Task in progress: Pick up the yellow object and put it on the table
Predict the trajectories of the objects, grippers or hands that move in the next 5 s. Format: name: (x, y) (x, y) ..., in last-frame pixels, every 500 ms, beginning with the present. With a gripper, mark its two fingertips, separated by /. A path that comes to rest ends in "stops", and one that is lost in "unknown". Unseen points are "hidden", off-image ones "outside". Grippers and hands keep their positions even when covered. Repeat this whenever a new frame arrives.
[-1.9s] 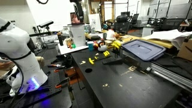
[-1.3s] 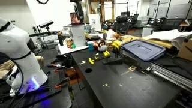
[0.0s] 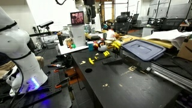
gripper: (93, 24)/(90, 22) (104, 26)/(101, 24) (107, 31)/(105, 29) (110, 35)/(108, 33) (111, 37)/(111, 35) (111, 38)/(113, 36) (112, 38)/(114, 36) stops

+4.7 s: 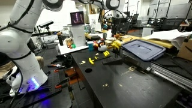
gripper: (113, 37)/(115, 35) (113, 37)/(115, 35) (113, 37)/(115, 35) (113, 37)/(115, 35) (113, 37)/(115, 35) (116, 39)/(120, 37) (117, 43)/(122, 40) (117, 44)/(122, 42) (117, 45)/(122, 42) (117, 45)/(121, 43) (119, 45)/(120, 44)

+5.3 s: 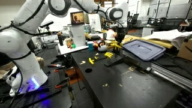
gripper: (119, 45)/(120, 44) (119, 45)/(120, 44) (120, 44)/(121, 43) (121, 44)/(122, 43) (122, 44)/(123, 43) (121, 44)/(124, 43) (120, 43)/(124, 40) (118, 43)/(122, 40) (118, 43)/(123, 40) (119, 44)/(123, 42) (120, 44)/(122, 43)

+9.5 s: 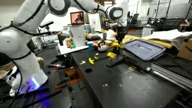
large yellow T-handle hex key: (120, 47) (120, 47) (119, 47) (120, 47) (121, 47) (120, 46) (118, 44) (118, 42) (120, 41) (123, 41) (125, 43)
gripper: (119, 44)/(121, 43) (119, 43)/(121, 43) (119, 44)/(120, 43) (120, 43)/(121, 43) (121, 43)/(122, 42) (120, 43)/(121, 42) (118, 40)/(119, 40) (118, 39)/(119, 38) (120, 36)/(121, 36) (123, 37)/(124, 36) (125, 39)/(127, 38)

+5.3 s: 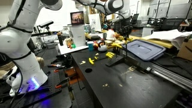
large yellow T-handle hex key: (126, 44) (127, 45) (128, 47) (127, 49) (126, 51) (124, 52) (119, 54) (113, 59) (109, 63) (108, 66) (110, 74)
gripper: (126, 40)/(128, 39) (127, 41)/(129, 40) (127, 42)/(129, 41) (127, 44)/(129, 43) (126, 46)/(128, 46) (124, 47)/(126, 47) (120, 48)/(122, 48) (115, 55)/(116, 55) (111, 59)/(113, 59) (111, 61)/(113, 61) (117, 60)/(121, 62)

